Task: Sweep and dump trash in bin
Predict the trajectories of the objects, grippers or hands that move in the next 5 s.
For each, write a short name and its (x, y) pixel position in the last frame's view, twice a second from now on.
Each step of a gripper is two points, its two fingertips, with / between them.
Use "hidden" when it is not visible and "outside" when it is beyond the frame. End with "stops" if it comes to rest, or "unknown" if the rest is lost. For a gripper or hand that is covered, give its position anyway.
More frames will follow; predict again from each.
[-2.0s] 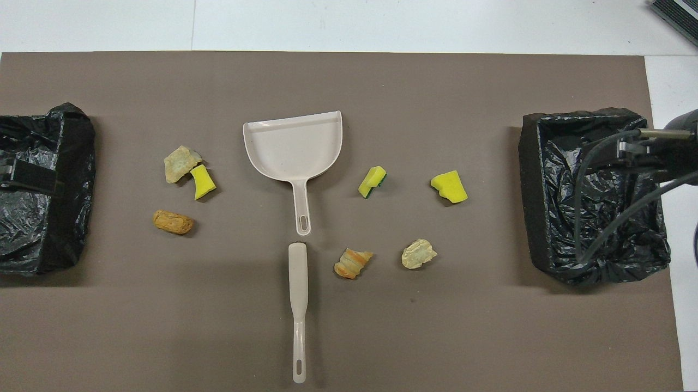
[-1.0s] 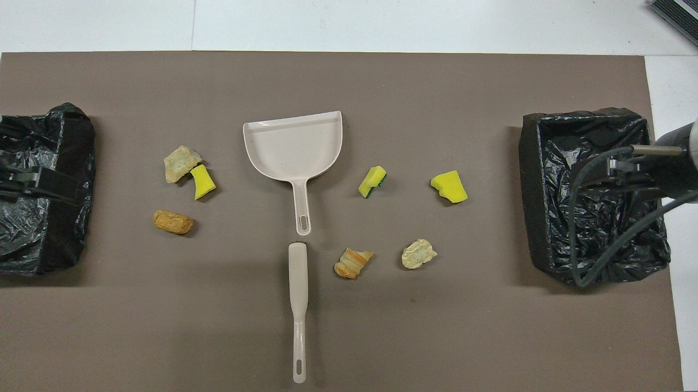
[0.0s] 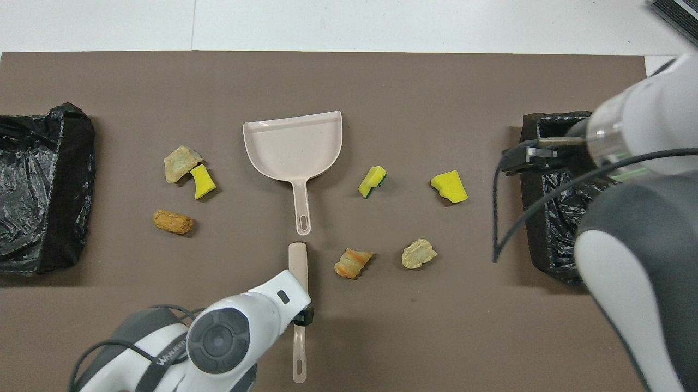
beige dustpan: (296, 156) (296, 156) (296, 156) (296, 156) (296, 156) (301, 152) (303, 137) (312, 139) (314, 161) (315, 174) (311, 175)
beige hand brush: (298, 309) (298, 309) hidden hidden hidden (286, 306) (263, 297) (200, 253) (145, 220) (145, 216) (182, 207)
tan bread chunk: (181, 163) (181, 163) (181, 163) (181, 163) (181, 163) (181, 163) (181, 163) (181, 163) (181, 163) (186, 163) (224, 164)
yellow sponge piece: (203, 182) (203, 182) (203, 182) (203, 182) (203, 182) (203, 182) (203, 182) (203, 182) (203, 182) (205, 183) (221, 188)
brown oblong nugget: (173, 222) (173, 222) (173, 222) (173, 222) (173, 222) (173, 222) (173, 222) (173, 222) (173, 222) (176, 223) (197, 225)
robot's left gripper: (299, 308)/(257, 302) (332, 345)/(291, 340) (324, 341)/(296, 338) (317, 333)/(291, 332) (308, 330)/(297, 329) (296, 326)/(284, 326) (260, 311)/(248, 313) (211, 273)/(198, 275) (144, 244)/(131, 245) (153, 236)/(141, 236) (185, 230)/(174, 227)
robot's right gripper: (568, 172)/(508, 169) (419, 177)/(367, 176) (344, 201)/(299, 202) (323, 206)/(283, 209) (315, 212)/(292, 214) (313, 204)/(300, 205) (337, 182)/(323, 186) (364, 170)/(354, 182) (377, 164)/(375, 177) (373, 160)/(374, 173) (369, 157)/(370, 171)

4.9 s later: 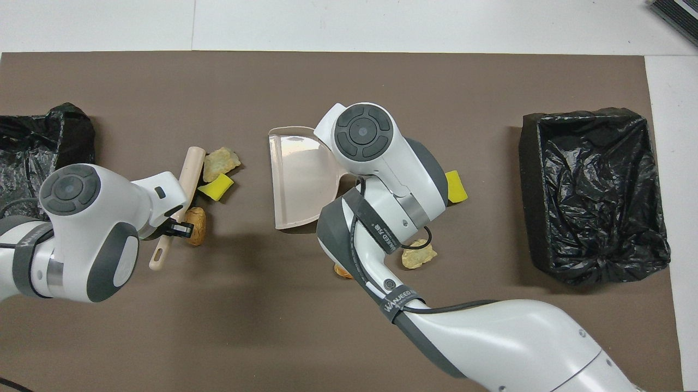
beige dustpan: (311, 175) (311, 175) (308, 175) (305, 175) (304, 176) (303, 179) (303, 180) (303, 180) (305, 176) (326, 157) (400, 148)
beige hand brush: (179, 207) (210, 209) (263, 213) (230, 225) (203, 231) (198, 251) (238, 244) (272, 237) (255, 227) (211, 213) (220, 214)
tan bread chunk: (220, 163) (250, 168) (301, 163) (304, 165) (303, 167) (303, 171) (303, 171) (303, 170) (307, 168) (330, 148) (404, 140)
yellow sponge piece: (217, 187) (249, 192) (319, 193) (320, 193) (319, 194) (316, 198) (316, 196) (318, 188) (320, 186) (343, 169) (417, 163)
brown oblong nugget: (195, 225) (212, 225) hidden hidden hidden (219, 224) (260, 209) (295, 206) (292, 201) (304, 181) (377, 175)
robot's left gripper: (179, 229)/(168, 227) (231, 237)/(221, 234) (272, 238)/(260, 237) (244, 245)/(233, 249) (196, 266)/(185, 273) (213, 272)/(201, 277) (255, 267)/(244, 269) (285, 258)/(273, 260) (247, 243)/(236, 245) (222, 235)/(210, 237) (230, 235)/(218, 237)
robot's right gripper: (369, 158)/(371, 171) (369, 157)/(370, 171) (367, 157)/(369, 170) (366, 156)/(368, 169) (365, 158)/(367, 171) (364, 164)/(365, 178) (364, 165)/(365, 178) (364, 165)/(365, 179) (367, 165)/(367, 178) (392, 146)/(392, 160) (479, 139)/(479, 154)

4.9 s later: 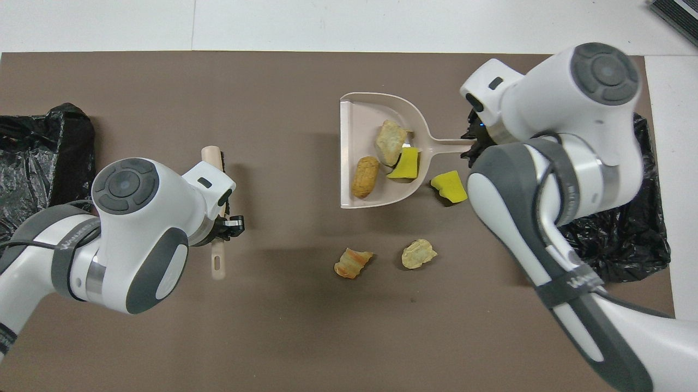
beige dustpan: (387, 149) (502, 134) (553, 142) (620, 184) (624, 183) (628, 182) (644, 175) (652, 169) (630, 158) (602, 146) (494, 110)
beige hand brush: (215, 210) (262, 248) (270, 283) (276, 317) stops
tan bread chunk: (392, 142) (501, 128) (551, 135) (611, 174) (563, 172) (560, 172) (562, 172) (564, 172) (564, 172) hidden hidden
yellow sponge piece: (405, 164) (515, 153) (566, 159) (630, 196) (601, 196) (600, 195) (602, 191) (603, 189) (603, 189) (603, 189) hidden
brown oblong nugget: (365, 176) (474, 165) (526, 172) (591, 214) (560, 211) (557, 210) (557, 210) (557, 210) (557, 210) (557, 210) hidden
robot's left gripper: (226, 233)/(214, 235) (275, 269)/(263, 272) (281, 330)/(269, 332) (285, 340)/(274, 342) (288, 338)/(273, 341) (267, 281)/(225, 295) (227, 222)/(183, 231) (176, 186)/(128, 187) (122, 180)/(64, 175) (95, 176)/(37, 174) (100, 175)/(42, 172)
robot's right gripper: (466, 140)/(466, 155) (590, 130)/(590, 146) (688, 150)/(689, 166) outside outside outside outside outside outside/(697, 176) (631, 174)/(614, 187) (528, 171)/(509, 176)

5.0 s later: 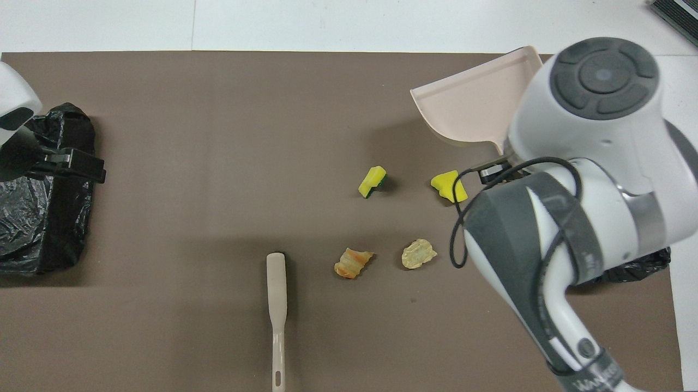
beige dustpan: (491, 109) (414, 111) (339, 124) (288, 147) (277, 157) (275, 164) stops
robot's left gripper: (100, 175)/(43, 172) (101, 176)/(44, 174) (102, 178)/(45, 175) (106, 179)/(50, 176) (109, 172)/(53, 169) (116, 163)/(62, 161) (144, 153)/(95, 150) (175, 146)/(130, 142) (248, 160)/(206, 157) (290, 200)/(250, 200) (287, 214)/(260, 215)
robot's right gripper: (524, 171)/(506, 176) (424, 164)/(407, 164) (338, 183)/(324, 184) (294, 205)/(280, 206) (285, 209)/(271, 208) (281, 217)/(268, 217) (282, 210)/(266, 209) (299, 191)/(275, 189) (367, 165)/(324, 155) (393, 198)/(345, 188) (380, 225)/(332, 216)

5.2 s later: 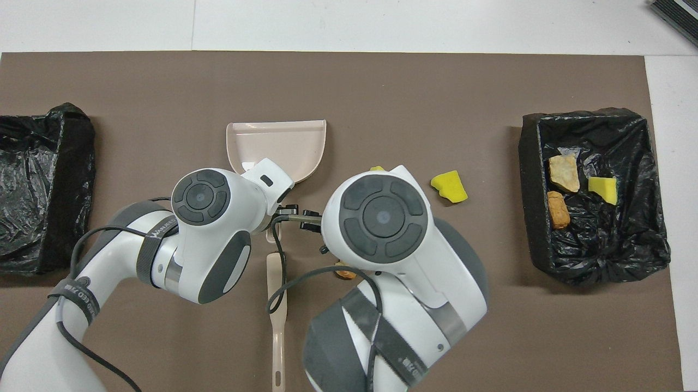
beige dustpan: (276, 163) (276, 163) (250, 142) (212, 118) (196, 121) (199, 142) (197, 152) (197, 159) (196, 165) (206, 171) (220, 181)
beige hand brush: (277, 321) (277, 321) (277, 321) (277, 321) (277, 321) (277, 321) (278, 321) (279, 321) (280, 321) (286, 318) (318, 287)
robot's left gripper: (287, 214)/(261, 215) (283, 216)/(264, 217) (258, 194)/(244, 195) (184, 167)/(170, 165) (151, 173)/(140, 165) (133, 176)/(127, 164) (124, 180)/(119, 167) (124, 181)/(121, 168) (123, 181)/(120, 168) (129, 181)/(128, 168) (143, 188)/(142, 174)
robot's right gripper: (369, 235)/(321, 226) (334, 270)/(290, 263) (321, 309)/(279, 306) (320, 325)/(280, 322) (319, 339)/(280, 339) (308, 348)/(270, 350) (301, 355)/(270, 358) (292, 356)/(272, 357) (292, 357)/(274, 358) (294, 357)/(283, 358) (315, 329)/(302, 328)

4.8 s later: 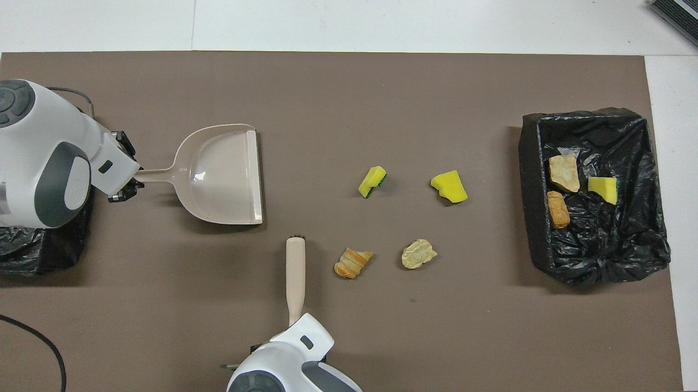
beige dustpan: (213, 175) (232, 190) (266, 209) (284, 227) (295, 244) (299, 250) (301, 250) (296, 242) (283, 219) (272, 192) (282, 178)
beige hand brush: (296, 305) (351, 261) (408, 276) (437, 304) (434, 313) (407, 300) (368, 295) (329, 301) (362, 265) (408, 229) (464, 209)
orange striped croissant piece: (352, 262) (352, 262) (352, 262) (352, 262) (353, 265) (355, 266) (344, 267) (316, 264) (307, 241) (298, 215) (306, 200)
pale ridged pastry piece: (419, 254) (419, 254) (419, 254) (419, 254) (419, 254) (399, 247) (363, 242) (319, 237) (307, 214) (296, 187) (305, 173)
robot's left gripper: (138, 183)/(138, 169) (157, 196)/(157, 183) (197, 214)/(197, 201) (215, 237)/(215, 224) (227, 259)/(227, 245) (230, 263)/(230, 249) (232, 264)/(231, 250) (230, 256)/(229, 243) (214, 239)/(212, 226) (200, 209)/(196, 195) (206, 195)/(202, 182)
robot's right gripper: (301, 345)/(289, 345) (347, 306)/(334, 303) (404, 318)/(391, 313) (434, 353)/(422, 346) (418, 352)/(406, 345) (392, 323)/(381, 318) (347, 348)/(335, 344) (325, 352)/(312, 349) (361, 303)/(349, 302) (430, 263)/(417, 264) (494, 241)/(482, 243)

